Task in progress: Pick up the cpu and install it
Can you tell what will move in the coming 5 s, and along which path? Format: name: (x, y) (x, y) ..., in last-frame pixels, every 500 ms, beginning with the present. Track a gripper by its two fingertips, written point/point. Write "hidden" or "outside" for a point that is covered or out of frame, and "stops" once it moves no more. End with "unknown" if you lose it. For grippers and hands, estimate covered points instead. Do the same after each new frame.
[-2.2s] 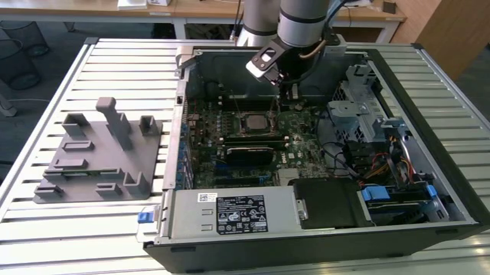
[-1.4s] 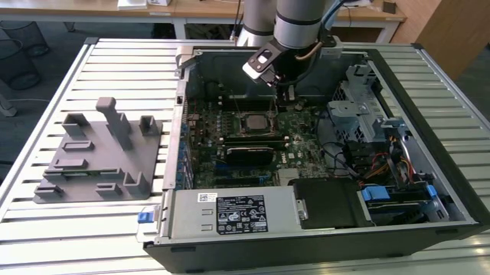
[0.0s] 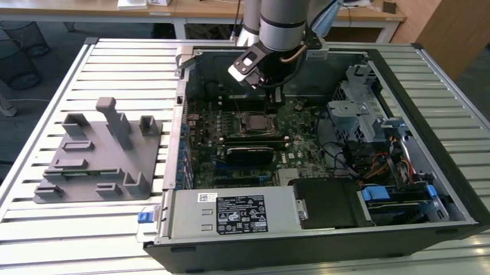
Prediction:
metal socket locking lever: (267, 115) (265, 117) (262, 119) (260, 121) (258, 123) (257, 123) (257, 124) (257, 124) (257, 125) (256, 126) (255, 129)
gripper: (269, 117)/(269, 117) (263, 118)/(263, 118) (256, 120)/(256, 120) (251, 121)/(251, 121) (248, 122)/(248, 122) (247, 124)/(247, 124) stops

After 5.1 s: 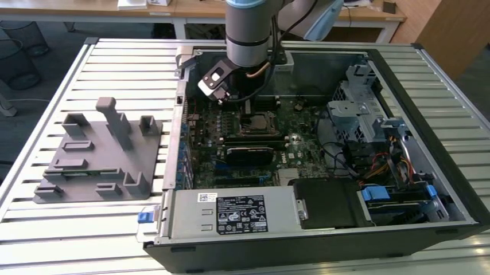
gripper: (244, 126)/(244, 126) (244, 126)/(244, 125) (244, 124)/(244, 124) (245, 123)/(245, 123) (248, 123)/(247, 123) (249, 123)/(249, 123) (251, 123)/(251, 123) stops

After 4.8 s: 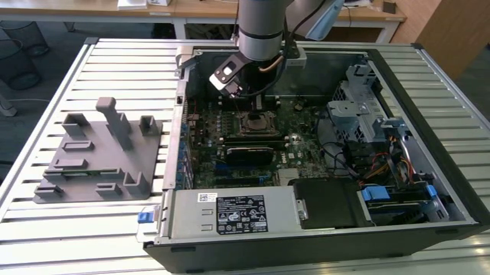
gripper: (253, 122)/(253, 122) (253, 122)/(253, 121) (254, 120)/(254, 120) (254, 117)/(254, 117) (254, 113)/(254, 113) (255, 109)/(255, 109) (255, 105)/(255, 105) (256, 99)/(256, 99) (257, 95)/(257, 95) stops

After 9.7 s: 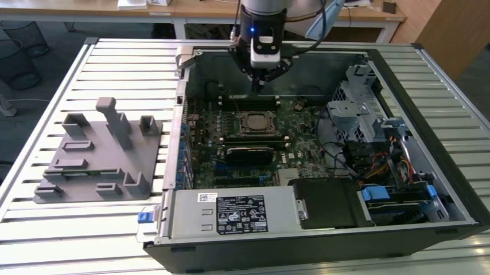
gripper: (256, 96)/(256, 96) (256, 96)/(256, 96) (256, 96)/(255, 96) (256, 96)/(255, 96) (255, 96)/(255, 96) (255, 96)/(255, 96) (255, 96)/(255, 96) (254, 96)/(254, 96) (248, 96)/(248, 96) (242, 98)/(242, 98) (235, 99)/(235, 99)

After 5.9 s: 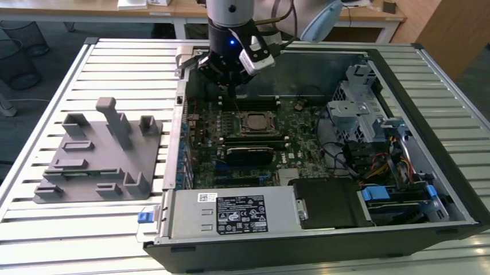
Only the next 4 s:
metal socket locking lever: (237, 106) (237, 106) (237, 106) (237, 106) (237, 106) (238, 106) (239, 105) (240, 105) (248, 106)
gripper: (231, 102)/(231, 102) (229, 102)/(229, 102) (227, 100)/(226, 100) (225, 99)/(225, 100) (225, 98)/(224, 98) (226, 98)/(226, 98) (230, 98)/(230, 98) (235, 98)/(234, 98) (242, 98)/(241, 98)

